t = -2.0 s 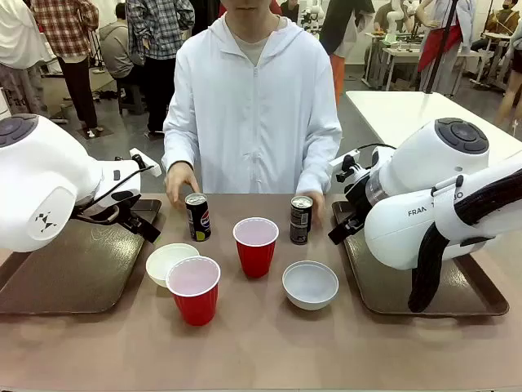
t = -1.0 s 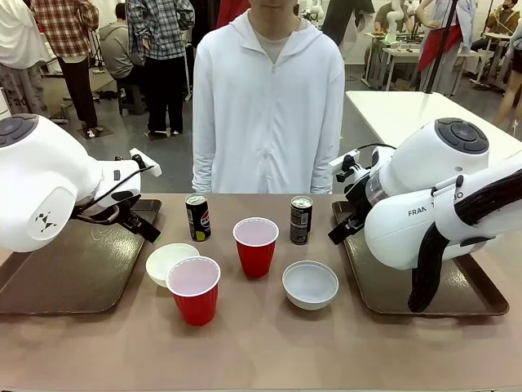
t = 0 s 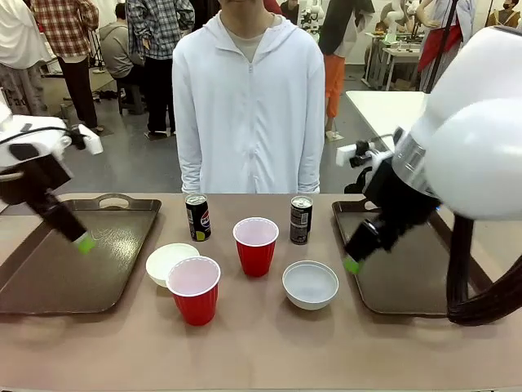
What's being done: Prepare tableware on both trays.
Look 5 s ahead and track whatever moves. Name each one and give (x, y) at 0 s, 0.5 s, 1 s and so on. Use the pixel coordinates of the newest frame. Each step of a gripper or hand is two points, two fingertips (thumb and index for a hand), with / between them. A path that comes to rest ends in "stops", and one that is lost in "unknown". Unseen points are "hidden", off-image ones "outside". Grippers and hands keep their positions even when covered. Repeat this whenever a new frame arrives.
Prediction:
black and lime Pepsi can: (198, 217) (198, 217) (198, 217) (198, 217) (198, 217) (198, 217) (198, 217) (199, 217) (212, 159) (236, 105) (182, 134)
hand on the left: outside outside outside outside outside outside (201, 173)/(198, 181) (213, 200)/(193, 209) (228, 161)/(215, 161) (230, 97)/(250, 105) (179, 126)/(186, 133)
robot's left gripper: (88, 251)/(67, 231) (80, 264)/(60, 247) (54, 223)/(47, 228) outside/(7, 239) outside outside outside stops
robot's right gripper: (384, 251)/(351, 269) (399, 270)/(365, 284) (416, 256)/(395, 248) (515, 261)/outside outside (516, 260)/outside (514, 259)/(520, 229) (513, 260)/(520, 229) (474, 251)/(461, 226) (388, 264)/(346, 264) (364, 261)/(319, 269)

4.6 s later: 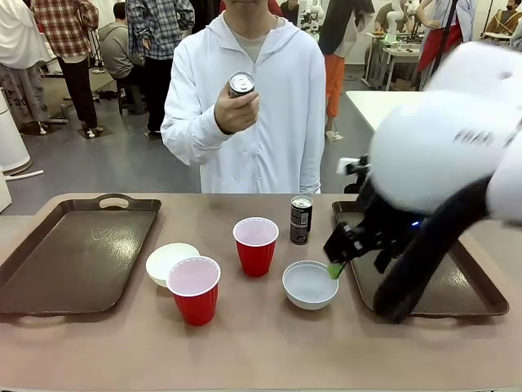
black and lime Pepsi can: (241, 95) (168, 144) (95, 193) (66, 213) stops
black soda can: (301, 220) (301, 220) (301, 220) (301, 220) (301, 220) (301, 220) (301, 220) (301, 220) (301, 220) (300, 220) (363, 205)
light grey bowl: (310, 285) (310, 285) (310, 285) (310, 285) (311, 285) (317, 288) (340, 267) (367, 241) (393, 221) (410, 221) (428, 227)
hand on the left: (229, 84)/(257, 95) (167, 136)/(168, 143) (105, 188)/(80, 191) (104, 197)/(88, 193) outside outside outside outside outside outside outside
hand on the right: outside outside outside outside outside outside outside outside (286, 169)/(292, 175) (287, 219)/(304, 220) (348, 202)/(369, 207)
robot's right gripper: (378, 269)/(334, 273) (363, 256)/(319, 263) (354, 262)/(315, 267) (332, 277)/(318, 280) (335, 277)/(334, 277) (340, 282)/(339, 282) (338, 280)/(337, 280) (371, 244)/(370, 244) (426, 218)/(425, 218) (438, 221)/(437, 221) (453, 221)/(452, 221)

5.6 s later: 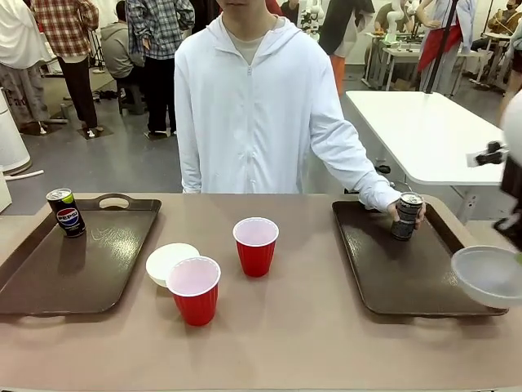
red plastic cup: (256, 246) (256, 246) (256, 246) (256, 246) (256, 246) (256, 246) (256, 246) (257, 246) (257, 246) (254, 238) (238, 198)
light grey bowl: (490, 277) (484, 262) (445, 254) (420, 253) (422, 261) stops
hand on the left: outside outside outside outside outside outside outside outside outside (265, 230)/(239, 243) (254, 200)/(225, 217)
hand on the right: (396, 219)/(420, 216) (383, 167)/(396, 169) outside outside outside outside outside outside outside outside outside
robot's right gripper: outside/(520, 264) outside/(520, 252) (454, 238)/(453, 239) (445, 251)/(444, 251) (462, 255)/(430, 256) (463, 251)/(437, 252) (498, 229)/(456, 228) (501, 228)/(456, 228) (503, 237)/(459, 234) outside outside

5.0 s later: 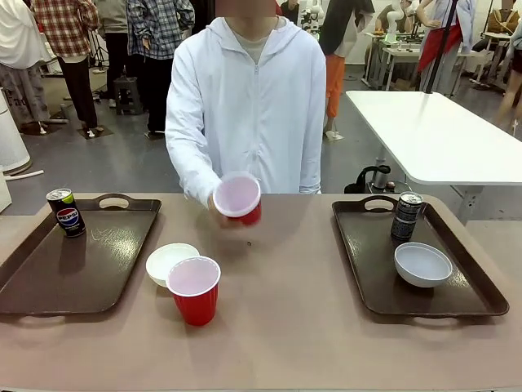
red plastic cup: (238, 198) (225, 69) (227, 72) (173, 123) (98, 191) (91, 204) (85, 218) (81, 226) stops
hand on the left: (254, 200)/(225, 217) (206, 79)/(241, 87) (207, 83)/(241, 91) (172, 124)/(176, 132) (125, 177)/(88, 183) outside outside outside outside outside outside
robot's left gripper: outside outside outside outside outside outside outside (23, 188)/outside (80, 206)/(42, 202) (79, 205)/(42, 201) (120, 215)/(87, 205)

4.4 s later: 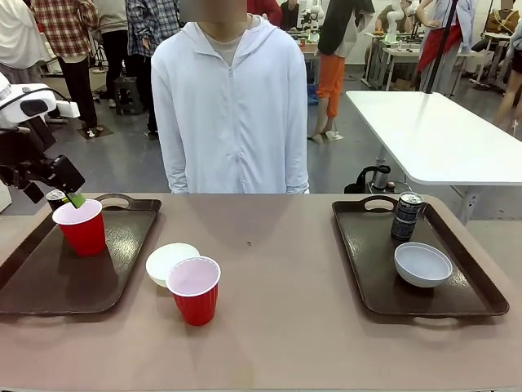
red plastic cup: (194, 290) (194, 290) (193, 280) (186, 232) (199, 136) (257, 164) (316, 193) (374, 221) stops
hand on the right: outside outside (220, 205)/(242, 224) (207, 190)/(214, 219) (224, 122)/(198, 166) (267, 151)/(262, 180) (309, 180)/(325, 195) (352, 209)/(388, 210) (348, 191)/(373, 194) outside outside
robot's left gripper: (80, 206)/(42, 201) (111, 213)/(77, 204) (140, 227)/(113, 212) (75, 254)/(56, 235) (70, 264)/(52, 246) (121, 239)/(92, 227) (162, 231)/(130, 221) (179, 247)/(148, 238) (162, 259)/(160, 258) (162, 269)/(158, 268) (160, 260)/(159, 260)

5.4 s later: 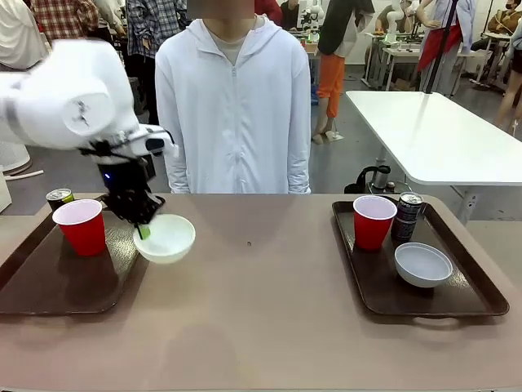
white bowl: (164, 238) (113, 242) (84, 252) (85, 264) (89, 271) stops
robot's left gripper: (145, 237)/(144, 237) (91, 238)/(89, 238) (58, 254)/(56, 254) (74, 270)/(63, 270) (80, 270)/(57, 269) (77, 245)/(40, 243) (68, 225)/(27, 224) (69, 227)/(29, 225) (69, 227)/(29, 225) (52, 198)/(23, 212) (10, 185)/outside

